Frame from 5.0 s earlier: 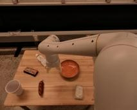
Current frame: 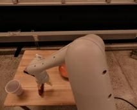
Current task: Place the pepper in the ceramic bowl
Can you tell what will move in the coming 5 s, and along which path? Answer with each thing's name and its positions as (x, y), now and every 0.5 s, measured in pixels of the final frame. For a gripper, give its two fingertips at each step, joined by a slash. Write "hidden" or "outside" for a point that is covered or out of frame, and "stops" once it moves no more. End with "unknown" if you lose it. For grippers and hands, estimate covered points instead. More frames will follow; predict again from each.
dark red pepper: (41, 88) (42, 87) (44, 87) (45, 86) (46, 85) (48, 82) (49, 77) (51, 71) (53, 67) (52, 67) (52, 67)
robot's right gripper: (39, 88)/(51, 84) (40, 89)/(52, 85) (41, 90)/(53, 86) (42, 90)/(53, 86) (46, 88)/(50, 87) (48, 85)/(49, 85) (48, 81)/(49, 81) (50, 75)/(51, 74) (56, 72)/(57, 72) (62, 73)/(64, 73) (59, 73)/(68, 72)

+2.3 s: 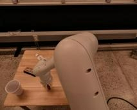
dark red pepper: (47, 84) (48, 79) (50, 74) (53, 68) stops
robot's right gripper: (48, 87)/(49, 87) (49, 82)/(50, 82) (50, 77)/(51, 76) (53, 73)/(54, 72) (60, 73)/(61, 73) (61, 73)/(68, 73) (53, 71)/(67, 69) (49, 70)/(62, 67) (45, 70)/(58, 65) (44, 70)/(56, 64) (44, 71)/(55, 65)

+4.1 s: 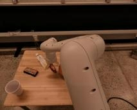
dark red pepper: (52, 67) (52, 67) (52, 67) (52, 67) (52, 68) (52, 67) (51, 64) (51, 61) (54, 59) (59, 59) (64, 61)
robot's right gripper: (45, 70)/(57, 64) (44, 70)/(55, 64) (44, 71)/(55, 65) (47, 71)/(54, 67) (51, 69)/(51, 69) (50, 67)/(50, 66) (49, 64)/(50, 64) (50, 62)/(51, 61) (53, 59)/(53, 59) (59, 58)/(59, 58) (60, 61)/(66, 60)

